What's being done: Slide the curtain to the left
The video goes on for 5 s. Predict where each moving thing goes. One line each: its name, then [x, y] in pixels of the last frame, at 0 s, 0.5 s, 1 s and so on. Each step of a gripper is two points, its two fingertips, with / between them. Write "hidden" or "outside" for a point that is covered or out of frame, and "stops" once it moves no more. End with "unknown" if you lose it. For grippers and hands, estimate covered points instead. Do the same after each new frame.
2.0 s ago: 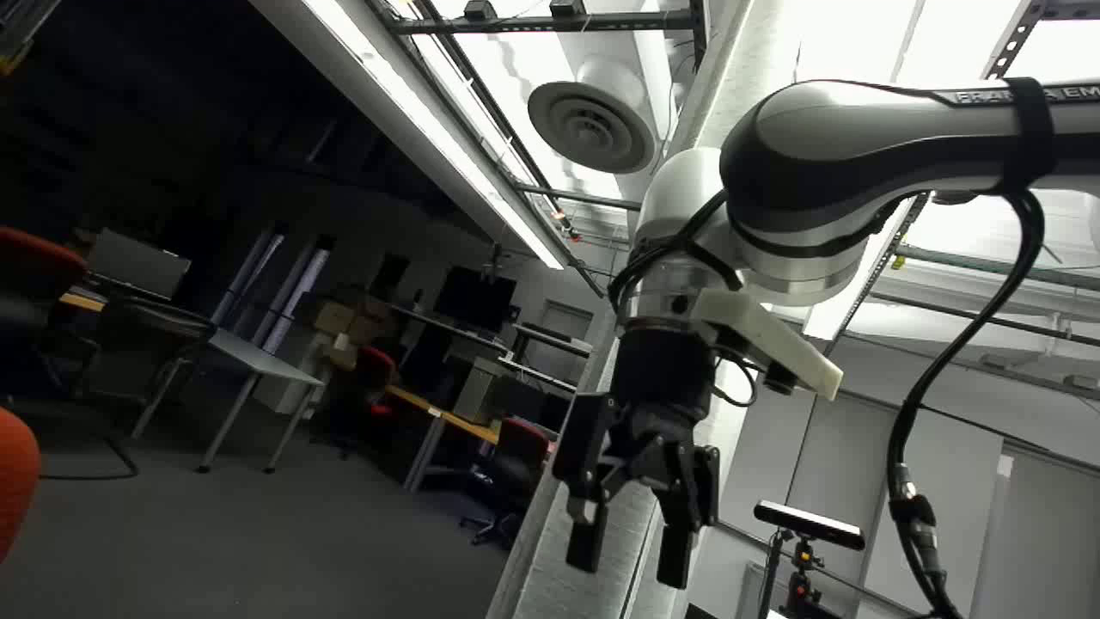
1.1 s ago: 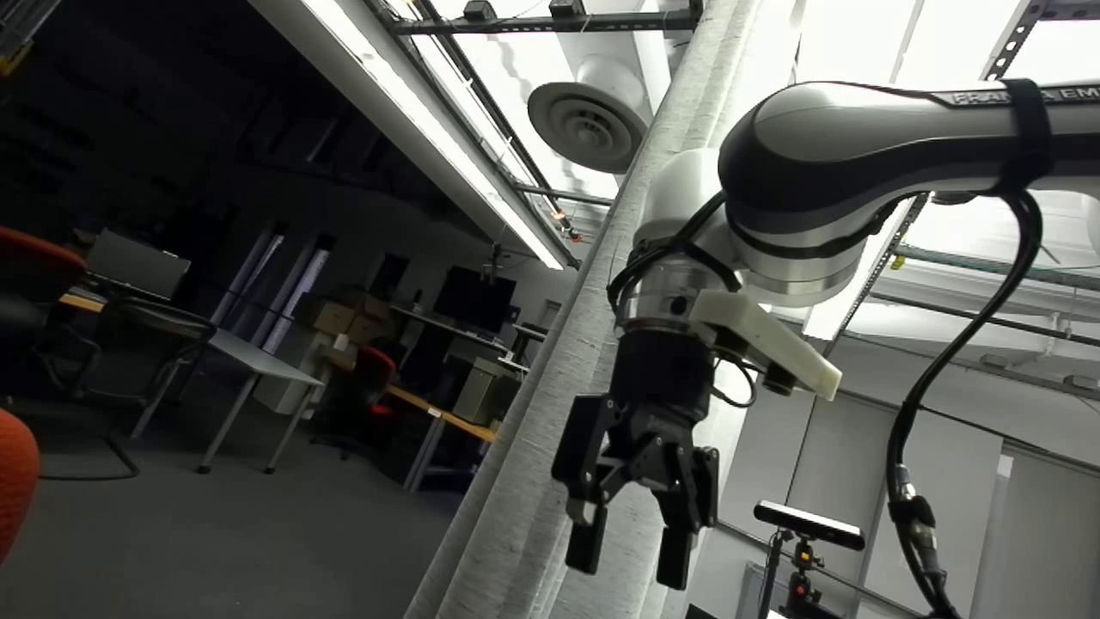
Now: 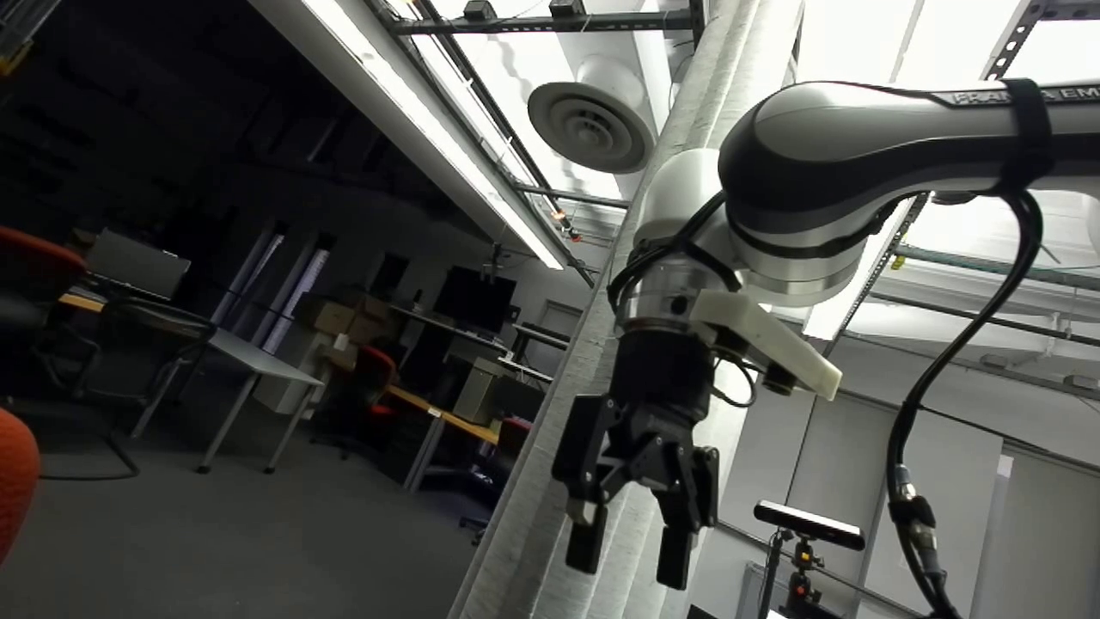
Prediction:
gripper: [667, 585]/[583, 572] [667, 585]/[583, 572] [667, 585]/[583, 572] [667, 585]/[583, 572] [667, 585]/[583, 572] [654, 578]/[570, 560] [590, 527]/[514, 488] [593, 480]/[530, 451] [594, 440]/[538, 414] [594, 370]/[546, 339] [606, 331]/[563, 297]

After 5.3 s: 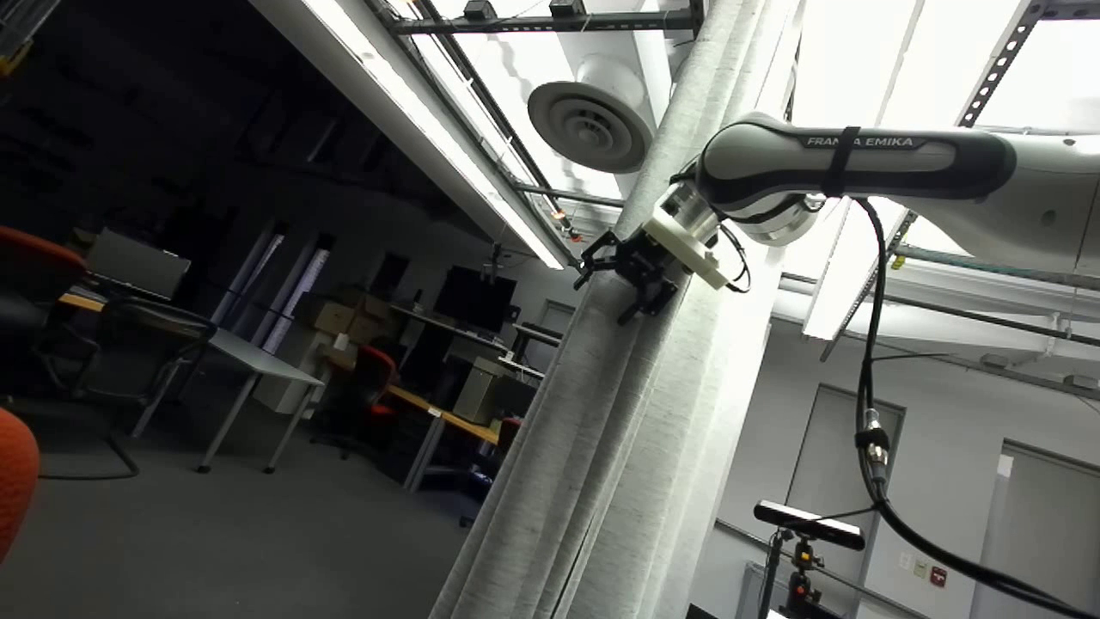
gray curtain: [669, 327] [678, 324] [687, 322] [687, 322] [681, 323] [659, 329] [637, 334] [611, 339] [561, 334] [480, 316] [398, 299]
gripper: [619, 323]/[578, 290] [635, 335]/[594, 305] [649, 353]/[608, 325] [661, 374]/[618, 349] [646, 341]/[610, 312] [617, 309]/[597, 286] [575, 290]/[573, 286] [529, 259]/[528, 257] [479, 191]/[478, 188] [470, 55]/[468, 49] outside

